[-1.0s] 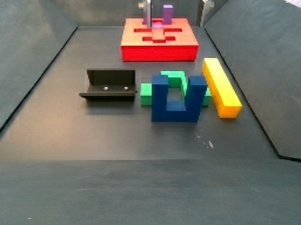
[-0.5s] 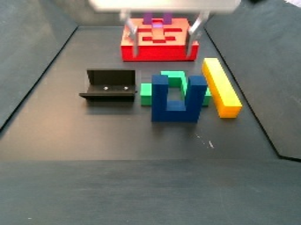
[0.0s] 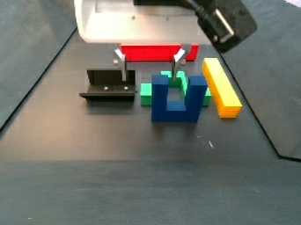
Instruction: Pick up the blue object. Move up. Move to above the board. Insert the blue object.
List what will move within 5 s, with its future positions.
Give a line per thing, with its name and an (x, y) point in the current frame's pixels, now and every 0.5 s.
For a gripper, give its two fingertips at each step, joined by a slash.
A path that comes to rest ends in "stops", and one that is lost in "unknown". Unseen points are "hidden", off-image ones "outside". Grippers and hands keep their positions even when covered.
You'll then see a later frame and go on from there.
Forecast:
blue U-shaped block: (178, 98) (178, 98) (176, 98) (175, 97) (174, 97) (176, 97) (176, 79) (180, 43) (184, 7) hidden hidden
gripper: (126, 77)/(170, 78) (132, 84)/(174, 85) (133, 89)/(175, 90) (143, 88)/(162, 88) (144, 85)/(162, 85) (147, 89)/(166, 89) (146, 70)/(167, 70) outside outside outside outside

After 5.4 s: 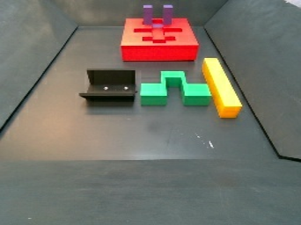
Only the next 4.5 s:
blue U-shaped block: hidden (168, 0) (165, 2) (159, 13) (156, 20) (160, 20) (162, 21) (160, 21) (159, 23) (159, 28)
gripper: outside outside outside (136, 4)/(149, 4) (135, 12)/(148, 11) (143, 13)/(156, 12) (140, 12)/(153, 12) (139, 12)/(152, 12) (139, 13)/(152, 13) (139, 19)/(151, 19)

